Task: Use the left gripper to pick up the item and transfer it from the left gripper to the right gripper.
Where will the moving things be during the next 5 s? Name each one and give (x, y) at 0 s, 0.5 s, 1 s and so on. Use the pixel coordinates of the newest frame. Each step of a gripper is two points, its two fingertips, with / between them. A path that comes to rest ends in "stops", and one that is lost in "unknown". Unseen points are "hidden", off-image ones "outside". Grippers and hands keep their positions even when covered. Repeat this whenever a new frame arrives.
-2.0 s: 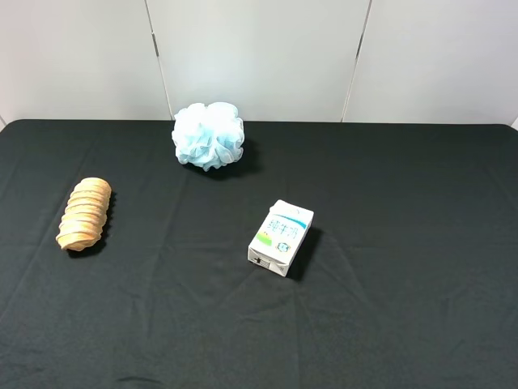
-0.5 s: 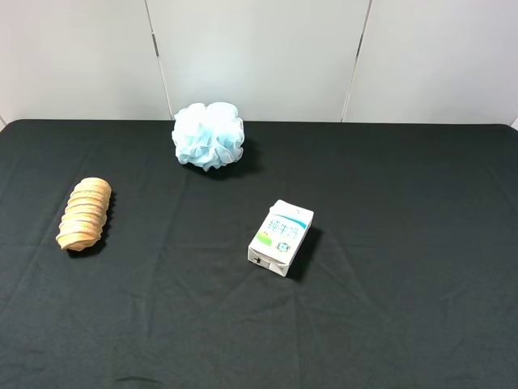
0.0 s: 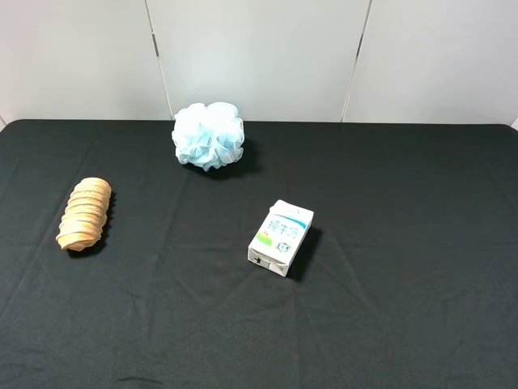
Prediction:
ridged spiral bread roll: (84, 214) (84, 214) (84, 214) (84, 214) (84, 214) (84, 214) (84, 214) (84, 214) (84, 214) (82, 213) (72, 201)
left gripper: outside outside outside outside (79, 225)/(6, 238) (100, 224)/(29, 235) (104, 227)/(42, 236) (103, 231)/(52, 238) (98, 233)/(60, 238) (90, 231)/(63, 233) (74, 221)/(53, 220)

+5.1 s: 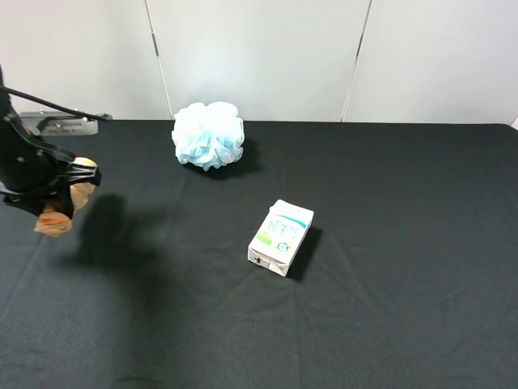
ridged spiral bread roll: (68, 196) (41, 186) (66, 163) (121, 172) (179, 188) (225, 193) (251, 191) (293, 194) (318, 204) (329, 194) (335, 185)
left gripper: (70, 217)/(48, 216) (40, 210)/(20, 201) (59, 188)/(42, 176) (104, 199)/(94, 185) (148, 218)/(145, 200) (181, 222)/(187, 202) (206, 219)/(213, 199) (246, 218)/(252, 200) (269, 223)/(275, 206) (281, 216)/(286, 199) (289, 213)/(293, 193)
right gripper: outside outside outside outside outside outside (418, 201)/(430, 211) (350, 193)/(365, 201) (328, 173)/(344, 192) (332, 170)/(346, 189) (334, 167)/(346, 184)

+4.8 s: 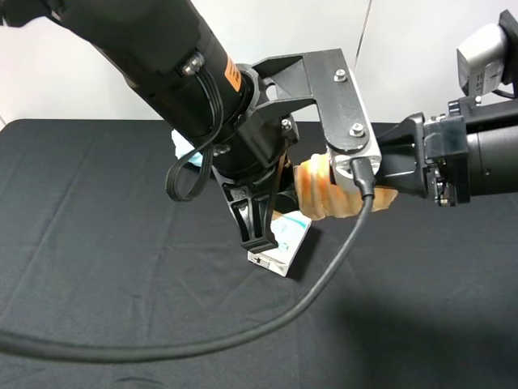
ridged spiral bread roll: (335, 187) (335, 182) (331, 185) (326, 182) (325, 181) (324, 180) (326, 182) (327, 189) (329, 193) (330, 196) (333, 198)
left gripper: (289, 212)/(293, 194) (290, 214)/(294, 191) (303, 229)/(293, 170) (293, 239)/(280, 146) (236, 241)/(220, 142) (166, 240)/(141, 143) (91, 233)/(34, 143) outside outside outside outside
right gripper: (333, 168)/(346, 186) (335, 166)/(344, 180) (337, 168)/(345, 181) (336, 166)/(344, 179) (336, 165)/(344, 178) (337, 164)/(345, 178) (338, 167)/(346, 180) (339, 173)/(347, 186) (340, 176)/(348, 189) (341, 179)/(349, 192) (342, 181)/(350, 194)

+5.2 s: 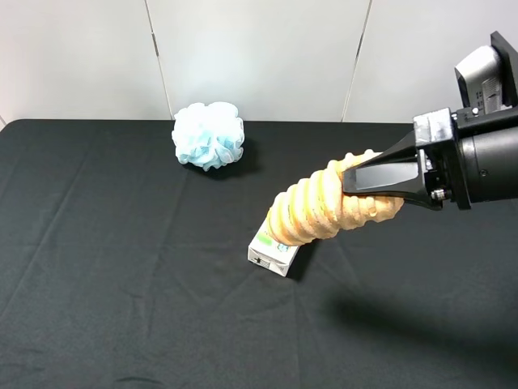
ridged spiral bread roll: (333, 199) (349, 197) (353, 208) (371, 161) (411, 172) (411, 192) (413, 198) (421, 203) (419, 200) (435, 226) (437, 228)
right gripper: (342, 182)/(350, 194) (355, 182)/(363, 194) (355, 193)/(366, 205) (376, 144)/(385, 158) (417, 153)/(427, 165) (418, 173)/(428, 185) (412, 170)/(435, 194) (410, 155)/(456, 203) (424, 146)/(465, 192) (454, 132)/(503, 175) (483, 133)/(516, 176)

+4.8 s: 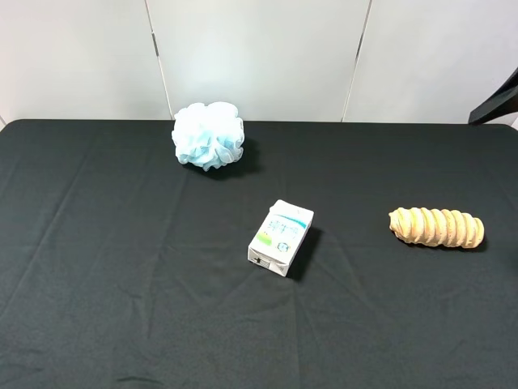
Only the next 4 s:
right gripper: (469, 122)/(516, 166) (498, 145)/(516, 186) outside outside outside outside outside outside outside

